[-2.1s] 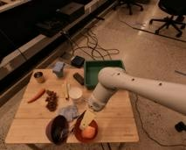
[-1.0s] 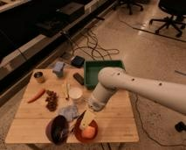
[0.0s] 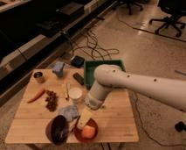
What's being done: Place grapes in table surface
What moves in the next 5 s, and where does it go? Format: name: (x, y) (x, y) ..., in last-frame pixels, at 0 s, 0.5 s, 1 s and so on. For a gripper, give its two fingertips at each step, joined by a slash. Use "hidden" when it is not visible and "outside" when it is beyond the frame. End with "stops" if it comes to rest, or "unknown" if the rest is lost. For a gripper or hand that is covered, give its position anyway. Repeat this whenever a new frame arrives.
robot's right gripper: (80, 126)/(88, 109) (81, 117)/(90, 100) (95, 89)/(100, 76) (98, 81)/(101, 69) (97, 81)/(101, 69) (92, 81)/(98, 67) (77, 77)/(83, 64) (60, 93)/(65, 78) (49, 105)/(52, 89) (48, 104)/(52, 88) (38, 93)/(45, 77)

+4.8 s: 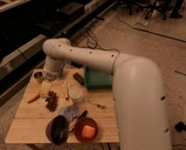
robot's right gripper: (42, 97)/(49, 81) (37, 92)/(44, 76) (42, 101)/(48, 86) (48, 110)/(56, 96) (46, 111)/(56, 97) (44, 110)/(54, 96) stops

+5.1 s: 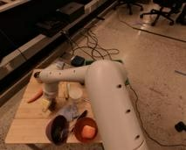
bunch of dark red grapes: (51, 101) (51, 101) (51, 101) (51, 101) (51, 101) (51, 101) (51, 101) (51, 101) (51, 102) (51, 105) (56, 101)
robot's right gripper: (43, 110)/(54, 96) (43, 110)/(54, 96) (43, 110)/(54, 96) (43, 110)/(54, 96) (43, 110)/(54, 96) (44, 109)/(55, 96) (49, 104)/(60, 92) (47, 103)/(57, 90) (42, 104)/(49, 93) (42, 103)/(43, 100) (50, 98)/(50, 97)

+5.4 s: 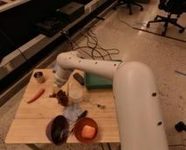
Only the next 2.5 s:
bunch of dark red grapes: (61, 97) (60, 93) (59, 88) (57, 85) (51, 91) (46, 95)
robot's right gripper: (54, 90)/(55, 90) (54, 81)/(55, 80) (55, 77)/(56, 76) (49, 78)/(50, 77) (44, 83)/(44, 82) (36, 95)/(39, 89)

